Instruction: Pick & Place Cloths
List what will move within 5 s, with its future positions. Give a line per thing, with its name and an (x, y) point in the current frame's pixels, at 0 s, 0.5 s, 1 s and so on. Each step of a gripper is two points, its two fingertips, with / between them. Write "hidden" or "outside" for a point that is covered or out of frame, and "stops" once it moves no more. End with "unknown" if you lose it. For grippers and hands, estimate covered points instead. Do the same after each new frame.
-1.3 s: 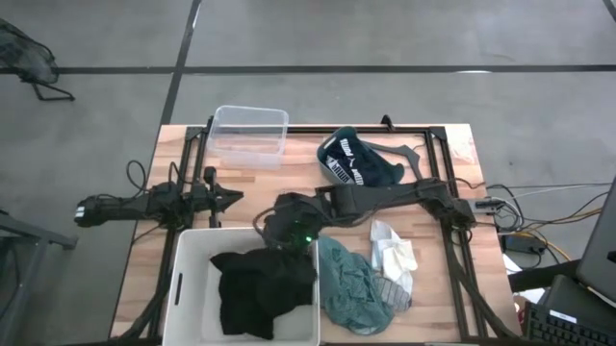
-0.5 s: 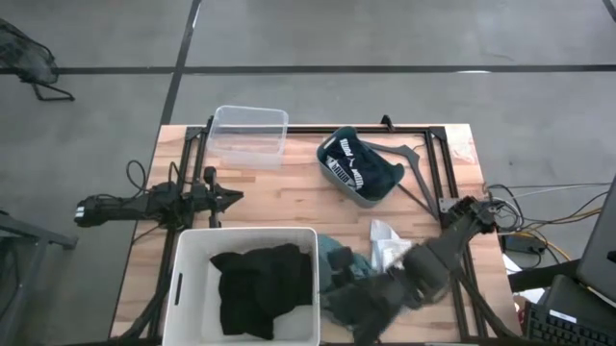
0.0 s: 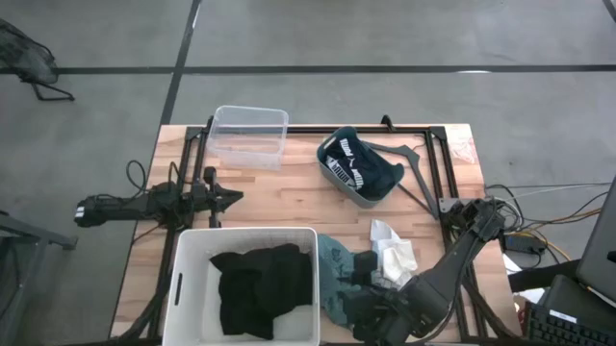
teal shirt: (352, 286) (352, 286) (352, 286) (352, 286) (352, 286) (352, 286) (352, 285) (347, 276) (333, 278) (322, 285) (317, 284)
robot's right gripper: (337, 290)/(337, 278) (337, 285)/(339, 276) (339, 271)/(343, 261) (336, 287)/(338, 278) (332, 280)/(335, 274) (333, 270)/(333, 270) (336, 242)/(336, 242) (338, 213)/(338, 213) (264, 246)/(264, 246) (252, 285)/(250, 281) (293, 304)/(284, 287)

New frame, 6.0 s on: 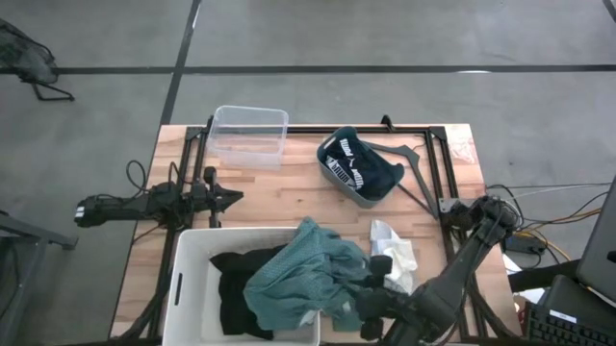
robot's right gripper: (348, 288)/(349, 281) (360, 278)/(361, 274) (367, 260)/(368, 256) (358, 265)/(362, 251) (345, 270)/(348, 255) (334, 268)/(334, 267) (324, 250)/(324, 250) (266, 253)/(266, 252) (255, 265)/(252, 257) (283, 283)/(273, 260) (324, 285)/(320, 264)

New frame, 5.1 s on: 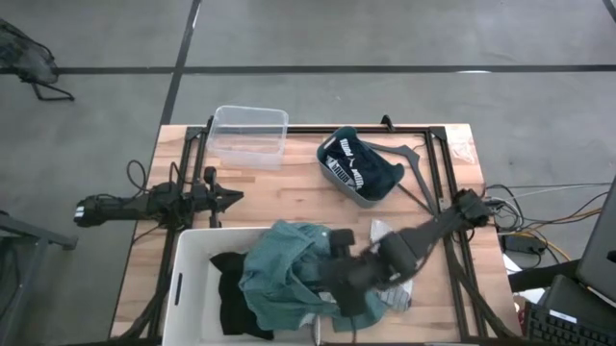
teal shirt: (304, 281) (304, 281) (304, 281) (299, 279) (291, 275) (288, 275) (284, 272) (284, 277) (284, 279) (281, 282) (279, 283)
robot's right gripper: (329, 284)/(326, 264) (358, 283)/(361, 264) (348, 292)/(353, 268) (333, 287)/(338, 268) (322, 281)/(322, 280) (305, 253)/(305, 253) (274, 236)/(274, 236) (254, 267)/(254, 267) (259, 283)/(255, 271) (309, 276)/(306, 256) (333, 280)/(331, 257)

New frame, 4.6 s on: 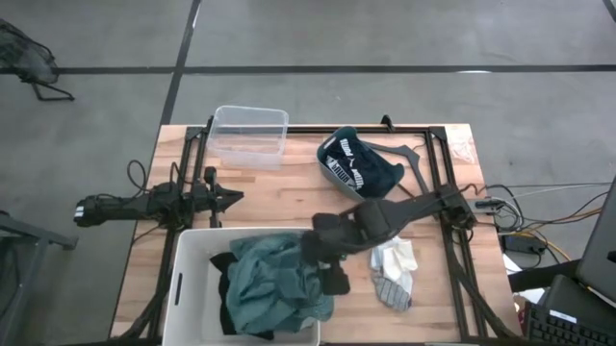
teal shirt: (280, 283) (279, 283) (279, 283) (279, 283) (279, 283) (274, 283) (270, 283) (269, 282) (269, 282) (266, 284) (262, 285)
robot's right gripper: (317, 276)/(314, 254) (337, 280)/(336, 257) (358, 279)/(359, 264) (349, 294)/(351, 281) (338, 296)/(339, 283) (318, 314)/(319, 290) (307, 307)/(307, 292) (316, 283)/(316, 283) (303, 256)/(303, 256) (252, 266)/(252, 266) (244, 282)/(243, 278)

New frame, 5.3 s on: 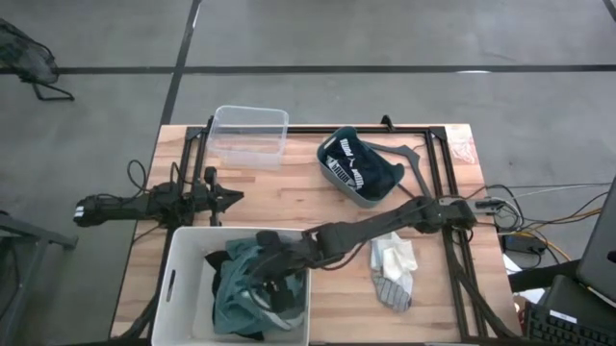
robot's right gripper: (254, 286)/(251, 272) (290, 286)/(287, 265) (346, 270)/(347, 259) (366, 257)/(366, 254) (374, 239)/(374, 239) (378, 239)/(378, 239) (375, 240)/(375, 240) (367, 219)/(367, 219) (367, 222)/(367, 222) (368, 230)/(368, 230) (388, 249)/(388, 248)

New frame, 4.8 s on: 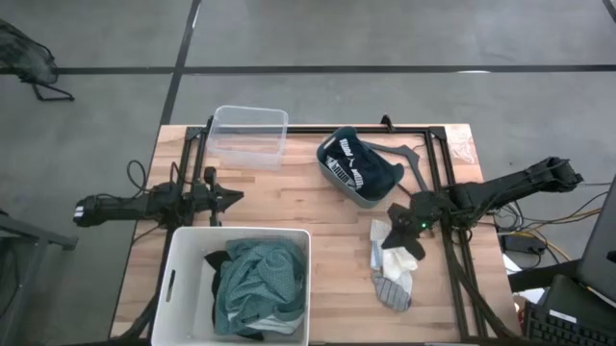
white sock: (398, 258) (396, 258) (395, 258) (391, 256) (383, 254) (375, 251) (378, 228) (367, 216) (356, 195) (350, 191) (346, 192)
robot's right gripper: (381, 248)/(381, 248) (394, 254)/(395, 249) (401, 257)/(404, 245) (401, 255)/(403, 241) (403, 253)/(403, 252) (389, 245)/(389, 245) (377, 225)/(377, 224) (367, 205)/(367, 205) (356, 183)/(356, 183) (336, 164)/(336, 164) (343, 168)/(343, 168)

